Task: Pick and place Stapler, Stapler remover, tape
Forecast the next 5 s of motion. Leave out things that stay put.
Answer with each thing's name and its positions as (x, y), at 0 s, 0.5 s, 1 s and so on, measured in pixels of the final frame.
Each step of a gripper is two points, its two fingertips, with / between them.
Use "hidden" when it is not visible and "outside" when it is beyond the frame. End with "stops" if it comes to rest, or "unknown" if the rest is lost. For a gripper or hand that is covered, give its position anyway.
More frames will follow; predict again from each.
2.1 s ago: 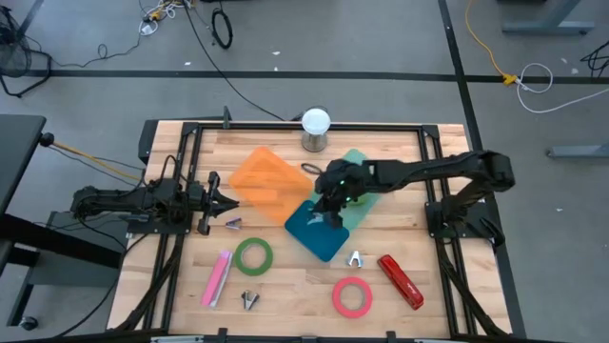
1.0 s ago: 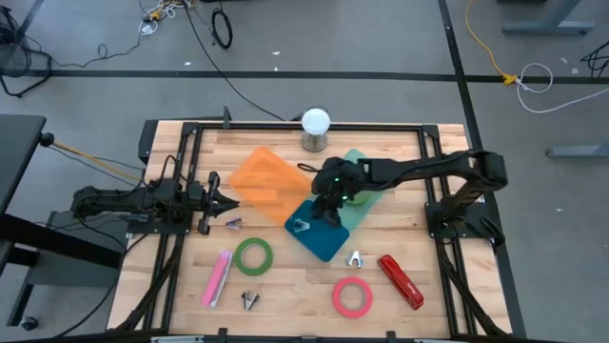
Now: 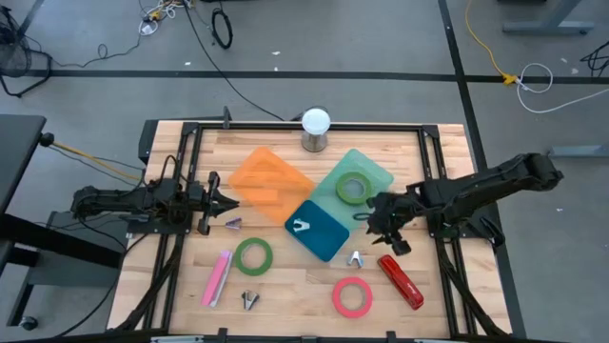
pale blue staple remover: (355, 259) (355, 259) (355, 259) (354, 258) (353, 257) (353, 256) (352, 256) (352, 248) (339, 236) (323, 230) (321, 233)
robot's right gripper: (373, 244)/(368, 235) (369, 257)/(361, 250) (366, 263)/(358, 258) (363, 267)/(354, 262) (360, 264)/(354, 260) (357, 262)/(356, 262) (355, 262)/(355, 262) (362, 258)/(362, 258) (344, 238)/(344, 238) (328, 238)/(328, 238) (325, 237)/(324, 236)

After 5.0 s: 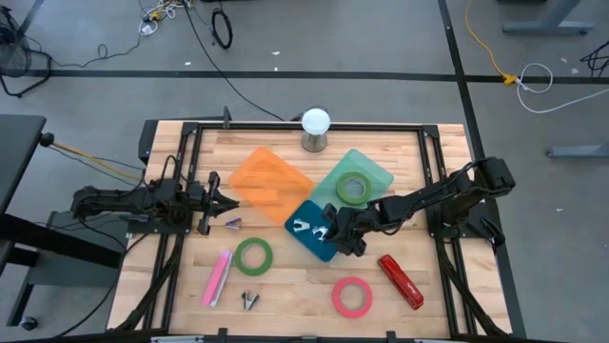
pink tape roll: (352, 297) (352, 297) (352, 297) (352, 297) (352, 297) (352, 297) (352, 297) (352, 297) (353, 298) (356, 294) (349, 256)
robot's right gripper: (325, 238)/(324, 237) (326, 236)/(321, 229) (326, 221)/(324, 210) (332, 238)/(329, 226) (347, 266)/(343, 255) (359, 274)/(354, 263) (358, 290)/(350, 273) (354, 289)/(347, 272) (352, 289)/(348, 279) (351, 288)/(349, 283) (343, 240)/(342, 234)

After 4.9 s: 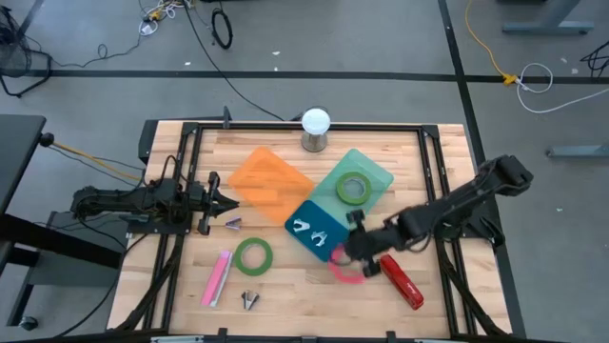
pink tape roll: (349, 263) (347, 211) (346, 193) (344, 196) (343, 199) (340, 202) stops
robot's right gripper: (344, 250)/(343, 244) (342, 193)/(342, 187) (347, 182)/(348, 177) (344, 185)/(345, 180) (343, 187)/(345, 183) (339, 193)/(339, 185) (337, 195)/(338, 182) (336, 212)/(336, 197) (342, 246)/(339, 230) (358, 273)/(349, 259) (384, 266)/(371, 261)

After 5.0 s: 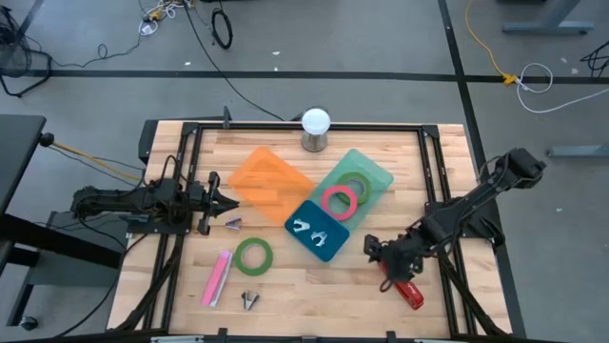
red stapler: (401, 282) (401, 282) (401, 282) (401, 282) (401, 282) (401, 281) (402, 281) (402, 281) (396, 282) (386, 285) (382, 287)
robot's right gripper: (384, 266)/(371, 261) (396, 259)/(383, 262) (393, 266)/(380, 267) (388, 274)/(372, 273) (400, 265)/(382, 270) (400, 262)/(385, 269) (394, 258)/(380, 264) (392, 256)/(382, 261) (393, 257)/(384, 260) (390, 260)/(380, 259) (390, 262)/(380, 260)

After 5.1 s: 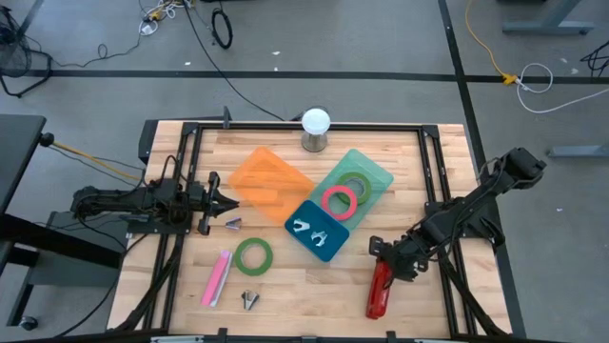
red stapler: (381, 288) (361, 282) (336, 239) (320, 194) (308, 158) (289, 171) (268, 173) (275, 178) (280, 181) stops
robot's right gripper: (390, 265)/(380, 261) (381, 269)/(373, 260) (359, 236)/(355, 225) (339, 195)/(338, 183) (321, 176)/(323, 165) (305, 186)/(307, 176) (288, 186)/(290, 176) (295, 190)/(298, 181) (294, 188)/(297, 179) (289, 190)/(295, 174) (285, 198)/(286, 180)

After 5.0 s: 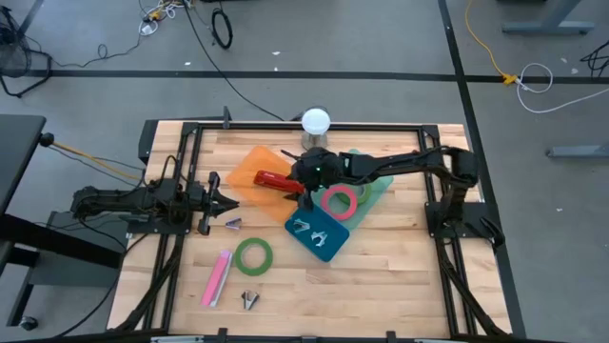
robot's right gripper: (285, 198)/(286, 180) (290, 200)/(290, 186) (290, 208)/(290, 199) (289, 213)/(289, 208) (316, 222)/(316, 222) (349, 218)/(349, 218) (366, 212)/(366, 212) (372, 206)/(372, 206) (377, 205)/(377, 205) (381, 203)/(381, 203) (383, 202)/(383, 201)

